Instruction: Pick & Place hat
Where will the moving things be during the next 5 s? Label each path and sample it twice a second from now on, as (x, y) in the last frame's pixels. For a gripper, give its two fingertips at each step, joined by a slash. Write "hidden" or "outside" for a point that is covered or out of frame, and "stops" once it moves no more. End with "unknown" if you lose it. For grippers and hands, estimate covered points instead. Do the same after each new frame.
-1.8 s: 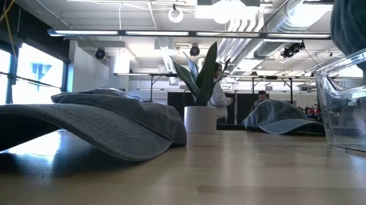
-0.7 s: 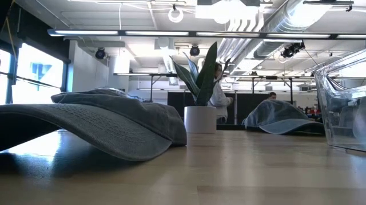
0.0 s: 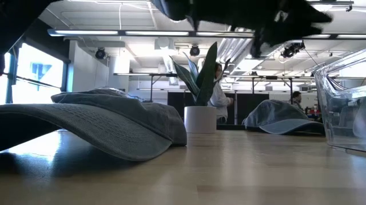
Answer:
blue-gray denim baseball cap: (364, 120) hidden hidden hidden (365, 111) (364, 107) (364, 110) (363, 110) (360, 85) (359, 77) (353, 60)
robot's left gripper: (324, 28)/(334, 17) (336, 41)/(348, 31) outside outside outside outside outside outside outside (361, 37)/outside outside

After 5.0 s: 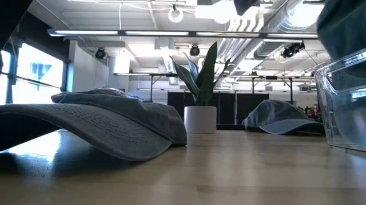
blue-gray denim baseball cap: (353, 60) (359, 80) hidden hidden hidden hidden (361, 63) (358, 51) (329, 48) (307, 46) (286, 47)
clear plastic bin: (352, 104) (352, 104) (352, 104) (352, 104) (352, 104) (352, 104) (351, 104) (351, 104) (333, 102) (324, 105) (319, 107)
robot's right gripper: outside outside outside outside outside outside outside (330, 0)/(330, 1) (281, 17)/(282, 20) (266, 29)/(268, 32) (262, 32)/(263, 35)

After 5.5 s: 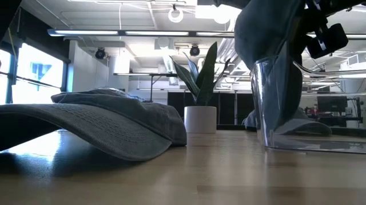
blue-gray denim baseball cap: (272, 52) (263, 66) (266, 68) (266, 67) (271, 63) (264, 59) (263, 56) (264, 56) (259, 56) (256, 55) (256, 54)
robot's left gripper: (260, 17)/(263, 13) (226, 40)/(231, 39) (216, 43)/(222, 41) (183, 13)/(188, 6) (220, 41)/(227, 33) outside outside (188, 6)/outside (157, 23)/(161, 18) (152, 13)/(156, 8) (152, 13)/(157, 8)
robot's right gripper: (259, 24)/(263, 34) (257, 19)/(265, 39) (265, 5)/(271, 28) (260, 24)/(267, 44) (257, 28)/(265, 48) (245, 37)/(252, 56) (243, 14)/(247, 35) outside (242, 36)/(242, 37) (229, 26)/(230, 26) (211, 55)/(211, 55)

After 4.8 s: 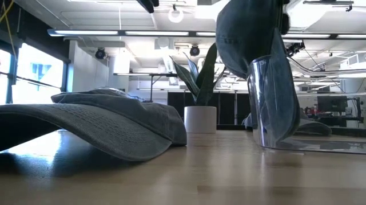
blue-gray denim baseball cap: (257, 55) (254, 54) (252, 54) (262, 54) (286, 52) (306, 49) (326, 45) (331, 44) (323, 48) (323, 45) (324, 44)
clear plastic bin: (315, 107) (313, 107) (311, 107) (317, 107) (329, 106) (336, 105) (343, 104) (345, 104) (341, 103) stops
robot's left gripper: (152, 13)/(156, 8) (154, 4)/outside (150, 8)/(154, 3) (151, 8)/(155, 4) (153, 8)/(157, 3) (153, 7)/(157, 3) (152, 6)/(156, 1) (162, 12)/(166, 4) (176, 4)/outside (177, 9)/outside (179, 9)/outside
robot's right gripper: (242, 50)/(242, 50) (221, 42)/(221, 43) outside outside outside outside outside (312, 65)/(312, 66) (270, 69)/(270, 69) (307, 48)/(307, 48) (353, 27)/(353, 27)

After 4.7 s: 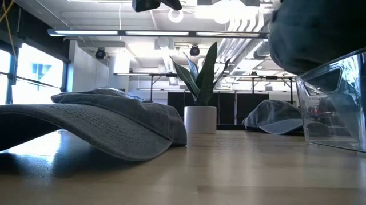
gray denim baseball cap: (94, 122) (94, 122) (94, 122) (94, 122) (94, 122) (94, 124) (90, 120) (110, 100) (141, 35) (158, 8) (169, 3)
robot's left gripper: (178, 10)/outside (178, 8)/outside (178, 6)/outside (97, 17)/(93, 6) (115, 25)/(111, 15) (121, 102)/(112, 104) (99, 133)/(93, 139) (127, 66)/(127, 65) outside outside outside
robot's right gripper: (355, 34)/(355, 34) (327, 20)/(327, 20) (293, 60)/(293, 60) outside outside outside outside outside outside (214, 9)/(218, 37) (193, 13)/(194, 35)

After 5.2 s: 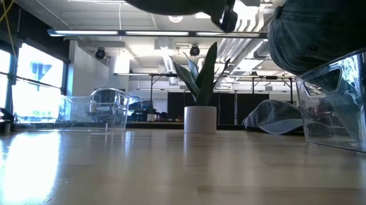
gray denim baseball cap: (174, 1) (142, 2) (173, 2) hidden hidden (186, 3) (250, 26) (248, 23) (220, 9) hidden hidden
robot's left gripper: outside outside outside outside outside outside outside outside (188, 6)/outside outside outside

